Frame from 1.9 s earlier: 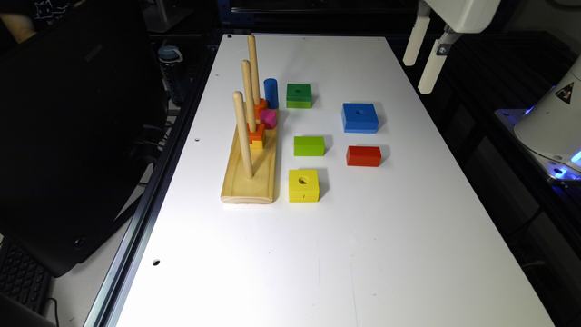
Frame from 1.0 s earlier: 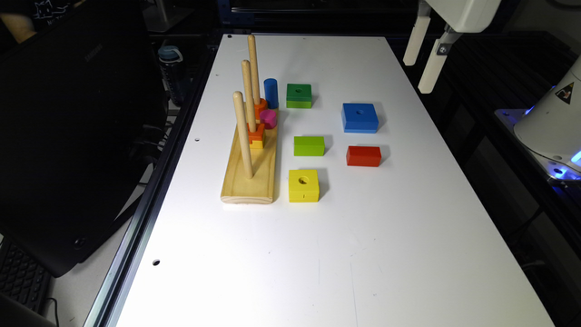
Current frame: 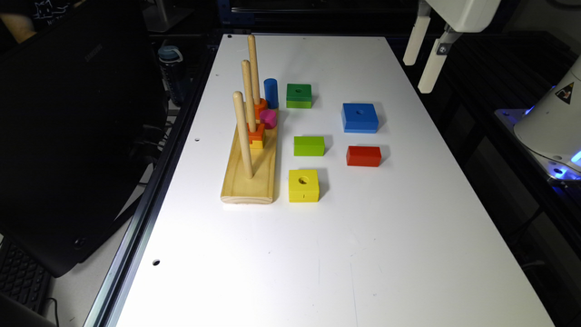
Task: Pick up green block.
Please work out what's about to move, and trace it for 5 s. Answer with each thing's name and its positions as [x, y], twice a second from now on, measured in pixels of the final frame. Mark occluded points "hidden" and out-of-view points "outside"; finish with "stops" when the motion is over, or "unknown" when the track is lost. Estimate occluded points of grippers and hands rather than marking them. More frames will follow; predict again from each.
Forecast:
gripper: [416, 70] [405, 60] [378, 62] [374, 57] [363, 51] [342, 50] [336, 48] [325, 44] [317, 38] [313, 35] [312, 43]

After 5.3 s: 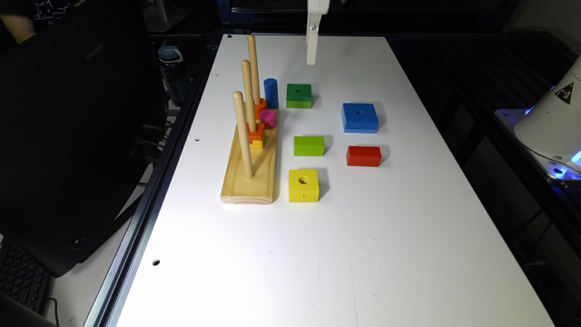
gripper: [312, 48] [310, 57] [310, 64] [309, 67] [308, 75] [306, 74] [304, 82] [299, 81] [299, 84] [300, 90] [298, 93]

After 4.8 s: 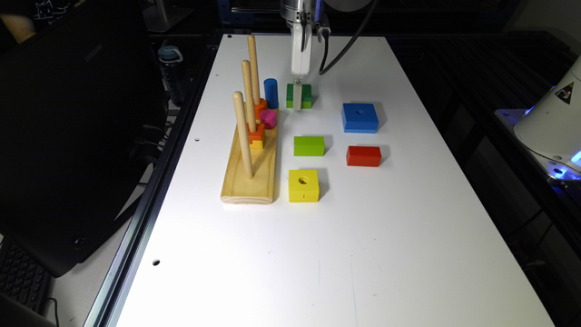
two-tone green square block: [299, 95] [299, 95] [299, 95] [299, 95] [299, 95] [299, 95] [299, 95] [299, 95] [298, 94] [298, 88] [299, 78]
gripper: [299, 93] [298, 93] [299, 97] [299, 96] [299, 96] [299, 96] [299, 96] [299, 96] [298, 95] [298, 84] [298, 79]

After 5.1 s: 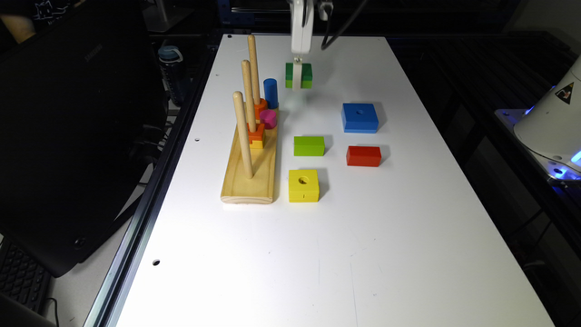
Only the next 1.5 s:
two-tone green square block: [299, 75] [299, 66] [301, 47] [302, 28]
gripper: [298, 75] [299, 66] [301, 46] [302, 26]

